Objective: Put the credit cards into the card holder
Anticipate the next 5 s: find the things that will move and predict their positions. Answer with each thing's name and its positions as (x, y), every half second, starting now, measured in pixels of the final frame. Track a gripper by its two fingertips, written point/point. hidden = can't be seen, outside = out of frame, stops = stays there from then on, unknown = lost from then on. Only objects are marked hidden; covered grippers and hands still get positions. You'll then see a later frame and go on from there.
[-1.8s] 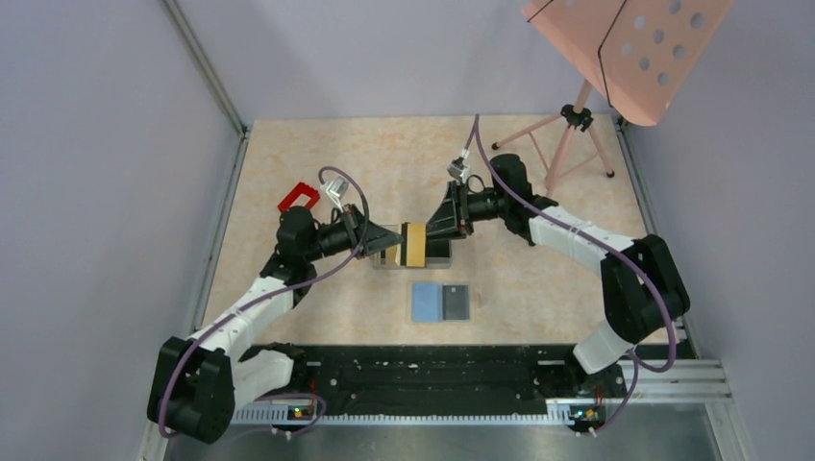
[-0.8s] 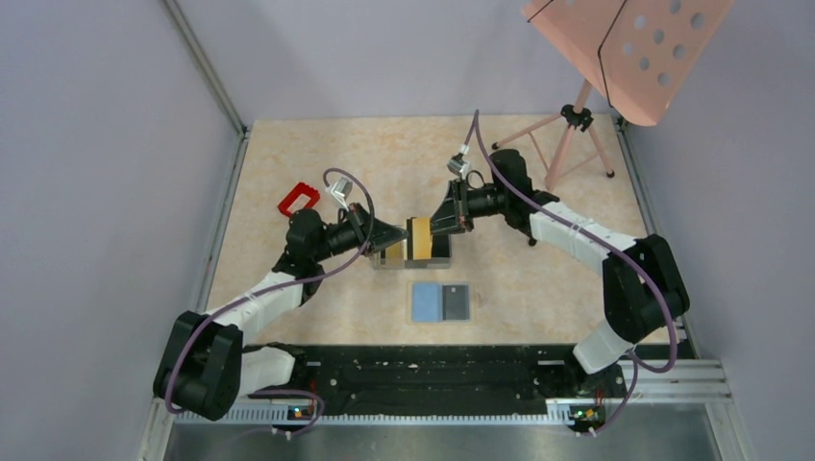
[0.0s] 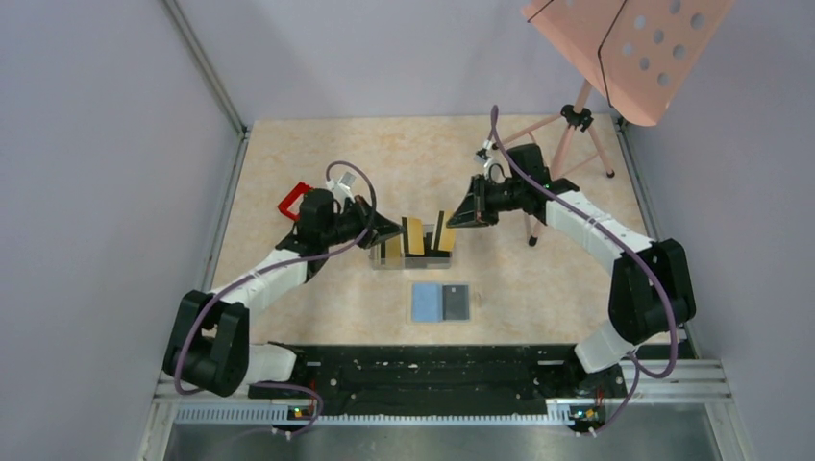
gold card with black stripe: (443, 232) (458, 271) (460, 287) (459, 297) (454, 300) (450, 303) (447, 303) stops
robot's left gripper: (403, 228)/(403, 228) (393, 243)/(396, 242) (385, 238)/(392, 235) (406, 293)/(408, 292) (410, 311)/(411, 311) (413, 310)/(413, 310) (414, 310)/(414, 310) (415, 310)/(415, 310) stops
robot's right gripper: (448, 224)/(448, 224) (461, 263)/(462, 263) (466, 285)/(466, 285) (459, 291)/(459, 292) (455, 293)/(455, 293) (452, 295)/(452, 296) (447, 296)/(447, 296) (445, 294)/(446, 294) (442, 294)/(447, 295) (448, 285)/(463, 286) (447, 294)/(459, 296)

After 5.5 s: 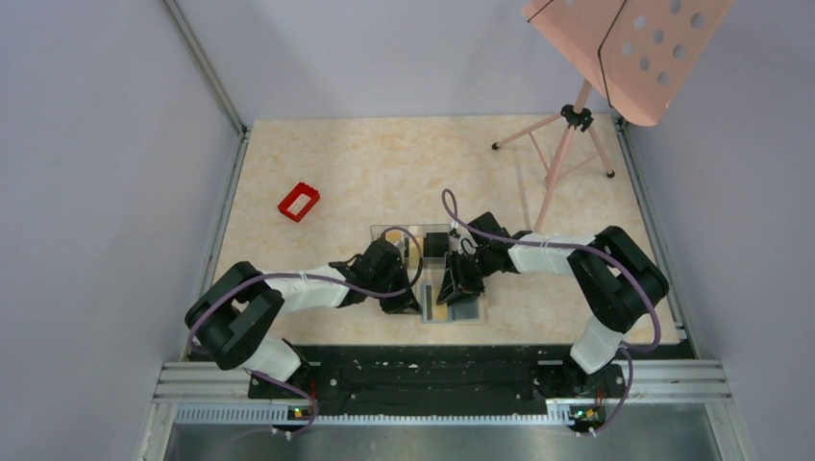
robot's left gripper: (422, 311)/(422, 311) (419, 303)/(429, 300) (426, 297)/(437, 293) (422, 305)/(433, 300) (426, 301)/(435, 299) (432, 298)/(441, 295) (416, 305)/(425, 303) (422, 301)/(430, 299) (429, 302)/(435, 302) (432, 301)/(432, 301) (450, 303)/(459, 303)
robot's right gripper: (437, 302)/(445, 304) (438, 297)/(450, 298) (441, 296)/(449, 297) (446, 300)/(447, 300) (444, 302)/(452, 302) (438, 304)/(444, 304) (438, 303)/(443, 304) (439, 304)/(440, 304) (436, 304)/(438, 304) (438, 299)/(443, 300) (459, 277)/(465, 279)

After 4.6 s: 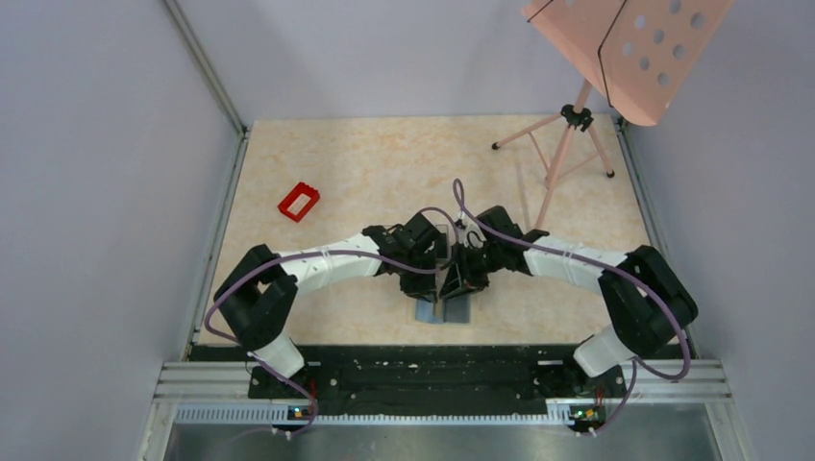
gold card with black stripe: hidden hidden hidden hidden (388, 247) (388, 247) (389, 245) (391, 243) (393, 241) (395, 238) (403, 237)
robot's left gripper: (433, 301)/(436, 300) (455, 305)/(464, 304) (460, 294)/(470, 292) (410, 250)/(416, 245) (377, 237)/(377, 237) (378, 249)/(378, 249) (374, 257)/(374, 257) (378, 258)/(378, 258) (376, 257)/(380, 258) (376, 250)/(385, 250) (382, 247)/(393, 243)
robot's right gripper: (440, 294)/(446, 295) (462, 275)/(467, 277) (458, 265)/(466, 268) (426, 244)/(437, 246) (402, 250)/(414, 253) (396, 247)/(408, 251) (391, 254)/(402, 255) (391, 253)/(396, 254) (396, 253)/(396, 253) (401, 248)/(401, 248) (414, 239)/(415, 239)

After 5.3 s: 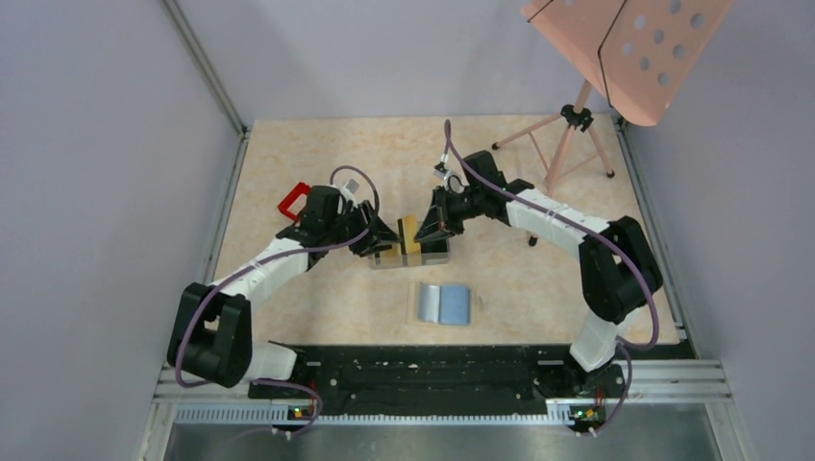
gold card with black stripe: (407, 236) (409, 238) (411, 240) (413, 242) (415, 241) (418, 241) (421, 241) (424, 241) (426, 240) (443, 225) (452, 220)
robot's left gripper: (392, 245)/(401, 239) (405, 233)/(405, 233) (405, 235)/(405, 235) (407, 240)/(407, 240) (409, 235)/(409, 235) (412, 235)/(412, 235) (416, 235)/(416, 235) (416, 236)/(416, 236) (419, 235)/(419, 235) (415, 230)/(415, 230) (409, 233)/(409, 233)
robot's right gripper: (415, 239)/(416, 239) (418, 244)/(418, 244) (412, 234)/(422, 240) (427, 220)/(434, 226) (427, 223)/(431, 227) (427, 224)/(430, 227) (422, 230)/(423, 232) (425, 229)/(425, 229) (432, 229)/(433, 229) (454, 211)/(454, 211) (460, 209)/(461, 209)

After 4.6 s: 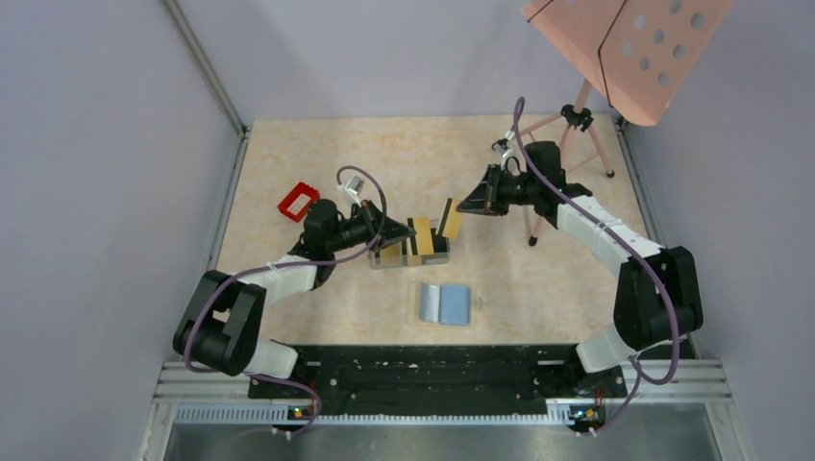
gold card with black stripe: (450, 219) (453, 224) (459, 243) (460, 257) (456, 260) (456, 259) (455, 255) (453, 258) (447, 273) (432, 297) (432, 303)
gold card with black stripe: (420, 236) (413, 241) (408, 247) (387, 249) (385, 248) (385, 248) hidden hidden (383, 247) stops
robot's left gripper: (414, 230)/(414, 230) (406, 237)/(406, 237) (394, 244)/(401, 240) (404, 237)/(413, 233) (449, 258)/(452, 256) (432, 252)/(438, 249) (437, 256)/(442, 253) (446, 261)/(446, 261) (439, 278)/(439, 278) (422, 302)/(422, 302) (423, 307)/(423, 307)
robot's right gripper: (457, 208)/(458, 208) (461, 210)/(461, 210) (465, 231)/(466, 232) (464, 244)/(464, 245) (462, 248)/(462, 248) (461, 247)/(461, 247) (460, 241)/(460, 241) (459, 243)/(460, 243) (465, 260)/(476, 264) (478, 293)/(495, 296) (481, 303)/(491, 303)

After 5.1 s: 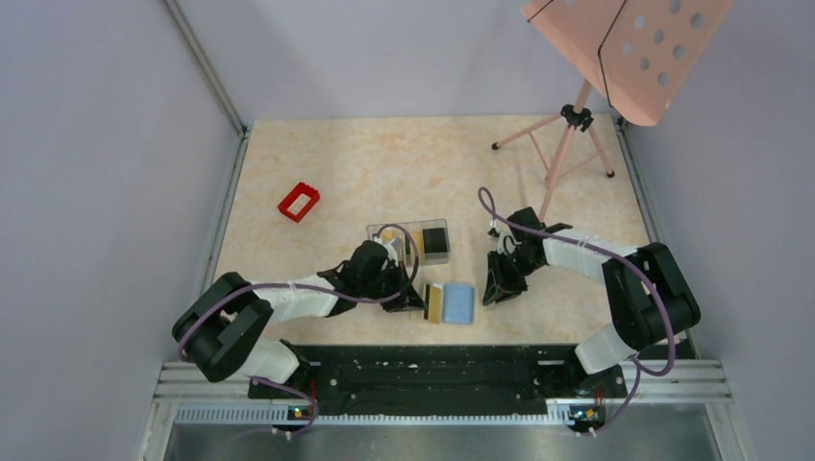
gold card with black stripe: (433, 303) (436, 299) (439, 302) (444, 301) (445, 301) (440, 302) (455, 305) (463, 307) stops
robot's left gripper: (426, 306)/(426, 306) (429, 302)/(429, 302) (432, 304)/(432, 304) (439, 302)/(439, 302) (440, 303)/(440, 303) (434, 307)/(434, 307) (448, 310)/(448, 310) (460, 315)/(466, 314) (441, 314)/(461, 313) (407, 320)/(425, 312) (424, 317)/(435, 310)

